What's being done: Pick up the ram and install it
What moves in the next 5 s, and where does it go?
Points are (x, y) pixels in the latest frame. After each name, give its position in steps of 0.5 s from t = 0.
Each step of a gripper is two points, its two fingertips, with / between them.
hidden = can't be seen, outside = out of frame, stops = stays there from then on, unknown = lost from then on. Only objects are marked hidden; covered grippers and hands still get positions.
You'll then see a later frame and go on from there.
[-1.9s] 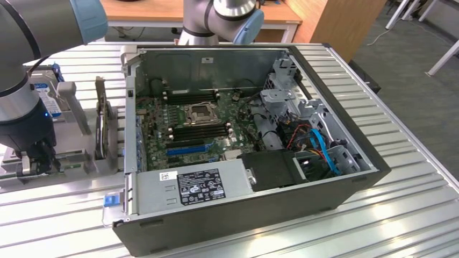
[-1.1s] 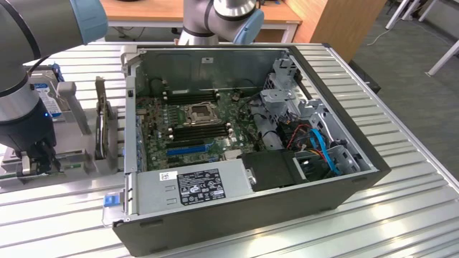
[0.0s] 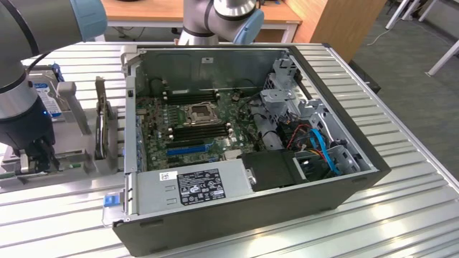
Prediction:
green RAM stick: (39, 173) (38, 171) (37, 170) (35, 168) (33, 165) (31, 162) (29, 159) (26, 156) (24, 153) (22, 149) (20, 146)
black robot gripper: (48, 171)/(49, 168) (47, 170)/(48, 167) (45, 169)/(47, 166) (44, 167)/(45, 164) (42, 164)/(43, 161) (40, 161)/(41, 158) (38, 158)/(39, 155) (35, 154)/(37, 152) (33, 151)/(34, 148) (31, 148)/(32, 145) (28, 144)/(30, 141)

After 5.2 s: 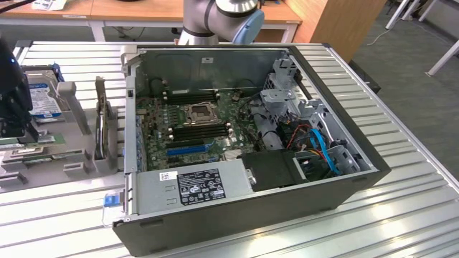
green RAM stick: (19, 145) (18, 142) (15, 139) (13, 136) (11, 133) (9, 130) (7, 126) (5, 122) (3, 118) (2, 114) (1, 109)
black robot gripper: (27, 143)/(29, 140) (25, 140)/(26, 137) (22, 137)/(24, 134) (20, 134)/(21, 131) (18, 131)/(19, 128) (15, 127)/(17, 125) (13, 123)/(14, 121) (10, 119)/(11, 116) (7, 115)/(9, 112) (5, 111)/(7, 108) (3, 106)/(4, 104)

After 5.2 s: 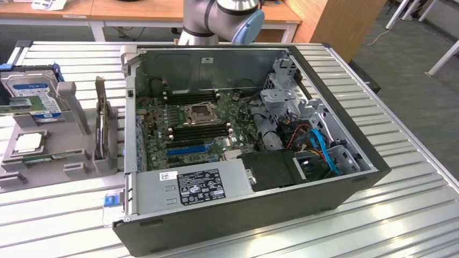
green RAM stick: (1, 108) (0, 103) (0, 100) (0, 97) (0, 97) (0, 97) (12, 96) (22, 95) (28, 95) (35, 95) (42, 94)
black robot gripper: (2, 105)/(4, 102) (0, 101)/(2, 98) (0, 98)/(1, 95) (0, 95)/(1, 92) (1, 95)/(2, 92) (2, 95)/(4, 92) (18, 94)/(19, 92) (30, 94)/(32, 91) (38, 93)/(39, 91) (46, 93)/(47, 90) (53, 93)/(54, 90)

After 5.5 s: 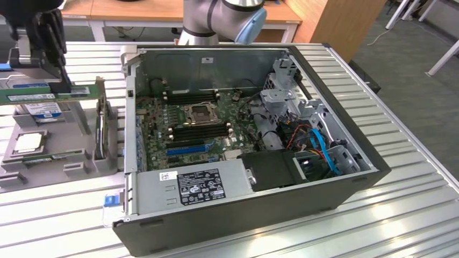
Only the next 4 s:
green RAM stick: (48, 94) (55, 94) (61, 93) (68, 93) (75, 93) (83, 92) (92, 92) (100, 92) (106, 91)
black robot gripper: (61, 92)/(62, 90) (68, 92)/(69, 89) (76, 92)/(77, 89) (83, 91)/(84, 89) (91, 91)/(92, 88) (99, 91)/(100, 88) (108, 90)/(109, 88) (115, 90)/(116, 87) (122, 90)/(123, 87)

